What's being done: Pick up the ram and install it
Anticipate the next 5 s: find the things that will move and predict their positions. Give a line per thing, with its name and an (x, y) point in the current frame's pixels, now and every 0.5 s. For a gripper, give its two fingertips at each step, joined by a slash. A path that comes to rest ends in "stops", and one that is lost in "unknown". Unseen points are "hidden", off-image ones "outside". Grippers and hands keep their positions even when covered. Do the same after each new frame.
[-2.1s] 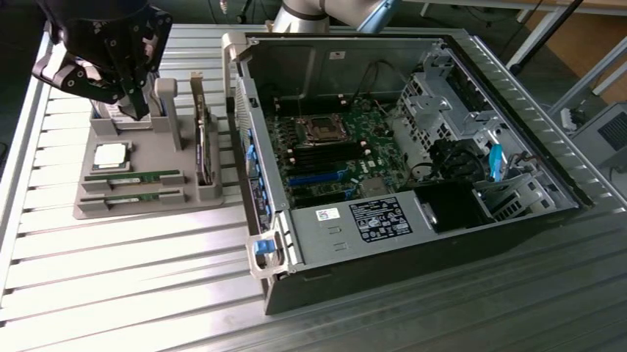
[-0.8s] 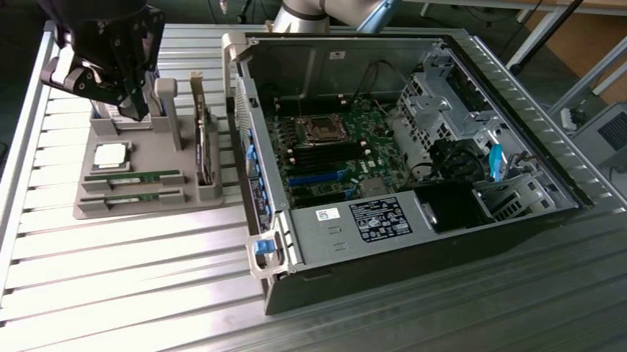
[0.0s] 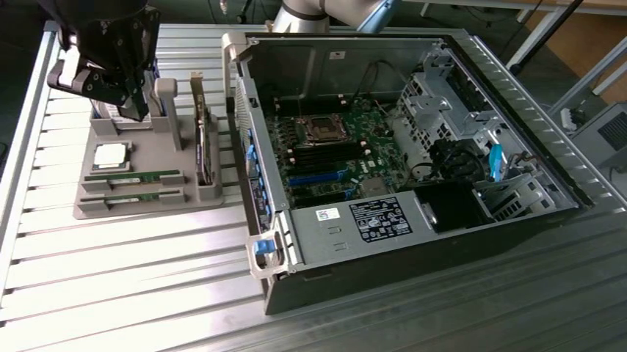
gripper: (137, 114)/(137, 114) (137, 114)/(137, 114) (136, 115)/(136, 115) (136, 115)/(136, 115) (136, 115)/(136, 115) (136, 115)/(136, 115) (138, 109)/(134, 122) (138, 113)/(134, 127) (139, 116)/(135, 129) (141, 124)/(137, 137) (141, 125)/(137, 137)

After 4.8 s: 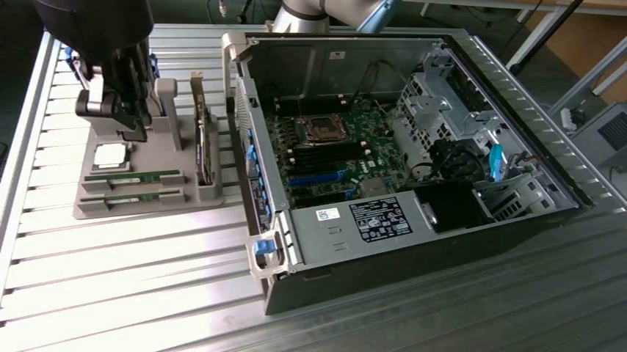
gripper: (141, 124)/(137, 137) (141, 125)/(138, 138) (142, 128)/(139, 141) (143, 130)/(140, 143) (143, 131)/(140, 144) (144, 132)/(140, 145) (144, 134)/(141, 147) stops

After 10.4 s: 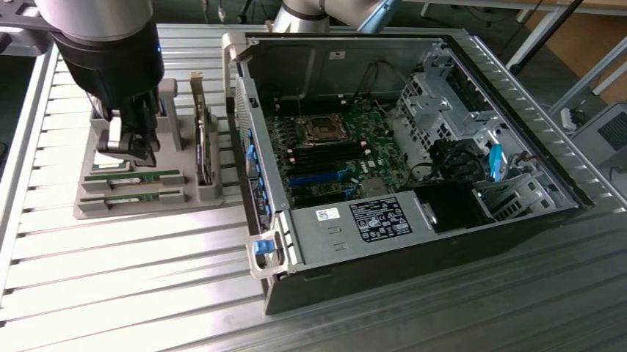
gripper: (150, 150)/(147, 163) (150, 151)/(147, 164) (151, 152)/(148, 165) (151, 153)/(148, 166) (151, 154)/(148, 167) (152, 155)/(149, 167) (152, 156)/(149, 169) (150, 158)/(147, 170) (145, 160)/(143, 172) stops

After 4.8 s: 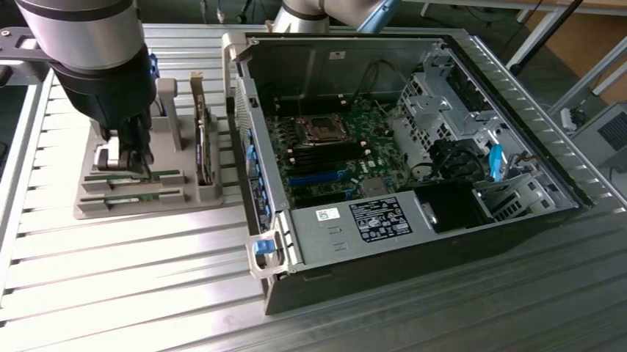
gripper: (144, 164)/(142, 176) (144, 165)/(142, 178) (144, 166)/(142, 179) (145, 168)/(143, 181) (146, 171)/(144, 183) (147, 172)/(145, 184) (147, 174)/(145, 186) stops

